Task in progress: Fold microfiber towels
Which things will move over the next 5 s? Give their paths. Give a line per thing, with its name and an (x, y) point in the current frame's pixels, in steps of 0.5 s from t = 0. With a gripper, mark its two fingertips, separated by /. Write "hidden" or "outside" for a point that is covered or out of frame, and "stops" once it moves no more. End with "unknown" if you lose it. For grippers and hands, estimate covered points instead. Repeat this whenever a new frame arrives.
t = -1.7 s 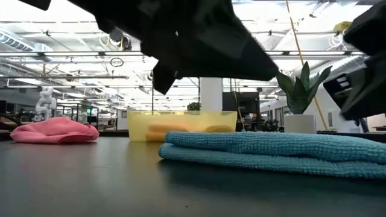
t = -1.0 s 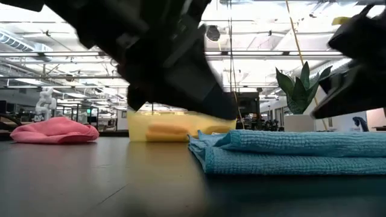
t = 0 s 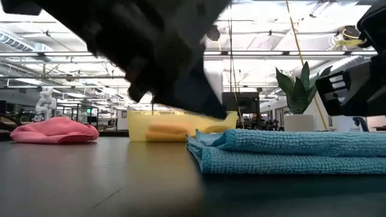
blue microfiber towel: (297, 151) (297, 151) (297, 151) (296, 144) (289, 136) (285, 140) (281, 146) (293, 147) (301, 148) stops
left gripper: (223, 118)/(226, 115) (258, 95)/(267, 82) (248, 124)/(257, 114) (239, 107)/(246, 99) (218, 92)/(225, 84) (210, 96)/(218, 88) (207, 105)/(215, 97) (222, 131)/(230, 123) (245, 132)/(252, 127) (251, 126)/(255, 122) (235, 140)/(239, 137)
right gripper: (385, 137)/(385, 130) (385, 138)/(385, 130) (385, 139)/(385, 130) (385, 139)/(385, 130) (385, 139)/(385, 130) (385, 138)/(385, 130) (385, 138)/(385, 131) (336, 129)/(334, 123) (307, 126)/(303, 121) (311, 129)/(307, 125) (295, 129)/(291, 126)

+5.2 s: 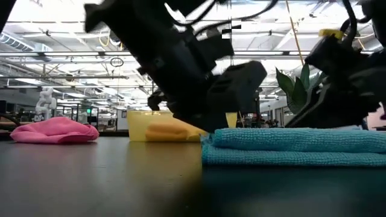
blue microfiber towel: (300, 147) (300, 147) (303, 151) (305, 154) (303, 153) (300, 152) (301, 153) (304, 154) (308, 157) (282, 116) (273, 135)
left gripper: (232, 140)/(236, 137) (258, 131)/(262, 128) (270, 124)/(275, 121) (264, 130)/(269, 127) (253, 126)/(257, 122) (256, 96)/(260, 92) (223, 131)/(227, 128) (212, 142)/(216, 139) (210, 143)/(215, 140) (203, 147)/(208, 143) (200, 119)/(203, 116)
right gripper: (286, 131)/(283, 128) (289, 129)/(285, 126) (307, 122)/(303, 118) (357, 132)/(352, 126) (385, 140)/(382, 133) (385, 133)/(385, 127) (385, 154)/(385, 138) (385, 154)/(385, 138) (385, 139)/(385, 131) (258, 75)/(253, 68) (245, 113)/(241, 107)

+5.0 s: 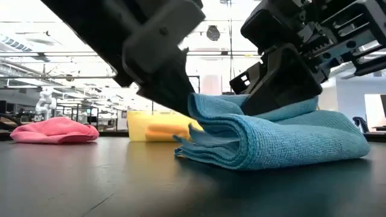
blue microfiber towel: (273, 135) (265, 137) (262, 137) (260, 136) (259, 135) (253, 130) (251, 134) (252, 134) (254, 137) (255, 138) (256, 138)
left gripper: (200, 119)/(203, 116) (193, 94)/(197, 90) (200, 74)/(205, 69) (209, 92)/(213, 87) (211, 130)/(215, 127) (236, 109)/(239, 105) (203, 133)/(207, 130) (209, 104)/(212, 101) (198, 134)/(202, 131) (207, 137)/(211, 134) (211, 134)/(215, 131)
right gripper: (245, 113)/(241, 107) (235, 118)/(231, 113) (224, 119)/(220, 115) (234, 121)/(230, 117) (262, 126)/(258, 122) (255, 93)/(252, 89) (250, 104)/(246, 101) (250, 89)/(247, 85) (241, 115)/(236, 111) (237, 124)/(229, 120) (241, 124)/(232, 121)

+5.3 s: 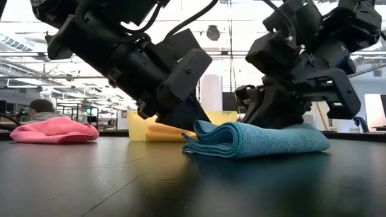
blue microfiber towel: (256, 139) (259, 126) (255, 129) (251, 132) (246, 136) (257, 129) (265, 130) (276, 133) (277, 134) (283, 132) (291, 129)
left gripper: (212, 134)/(217, 131) (212, 133)/(216, 129) (205, 129)/(209, 126) (199, 126)/(203, 123) (192, 123)/(197, 119) (210, 144)/(214, 140) (215, 146)/(219, 142) (215, 91)/(218, 88) (236, 110)/(240, 107) (229, 119)/(233, 115) (242, 78)/(246, 73)
right gripper: (247, 131)/(239, 127) (255, 95)/(251, 89) (249, 105)/(246, 99) (244, 115)/(240, 110) (239, 124)/(235, 121) (234, 106)/(231, 101) (246, 116)/(241, 112) (260, 122)/(254, 119) (255, 116)/(251, 113) (294, 119)/(289, 115) (295, 94)/(291, 89)

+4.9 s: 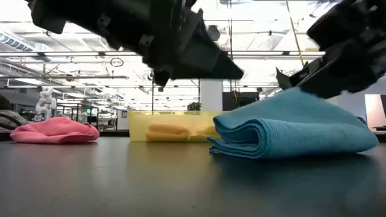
blue microfiber towel: (292, 128) (289, 132) (287, 136) (287, 138) (286, 138) (282, 135) (269, 136) (267, 138) (250, 138) (238, 137) (236, 138)
left gripper: (239, 78)/(243, 74) (254, 78)/(257, 73) (268, 78)/(271, 72) (248, 121)/(252, 116) (249, 100)/(252, 94) (229, 124)/(233, 119) (198, 100)/(201, 97) (226, 128)/(230, 125) (214, 117)/(218, 113) (210, 121)/(214, 117) (217, 137)/(221, 134)
right gripper: (297, 93)/(293, 89) (289, 94)/(285, 90) (281, 95)/(277, 92) (302, 122)/(298, 118) (305, 113)/(301, 108) (306, 124)/(301, 120) (293, 128)/(289, 125) (291, 129)/(287, 126) (291, 119)/(288, 115) (312, 113)/(289, 105) (297, 137)/(270, 120)

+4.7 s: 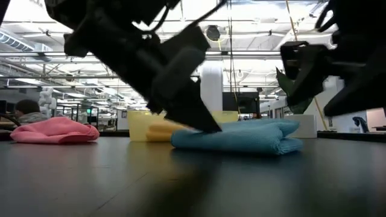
blue microfiber towel: (238, 137) (235, 139) (217, 114) (192, 75) (210, 106) (213, 103) (221, 105) (217, 110) (213, 113) (215, 122) (215, 121)
left gripper: (218, 134)/(222, 130) (217, 140)/(221, 136) (138, 116)/(142, 112) (110, 98)/(114, 92) (109, 90)/(114, 84) (112, 90)/(117, 84) (112, 90)/(117, 84) (116, 91)/(121, 86) (120, 91)/(125, 86) (124, 87)/(128, 81) (136, 85)/(141, 79)
right gripper: (326, 113)/(289, 102) (278, 153)/(257, 132) (236, 91)/(229, 82) (197, 51)/(194, 47) (215, 91)/(210, 87) (221, 86)/(216, 83) (223, 89)/(218, 85) (218, 98)/(215, 93) (210, 105)/(207, 102) (220, 115)/(216, 112) (210, 110)/(206, 108)

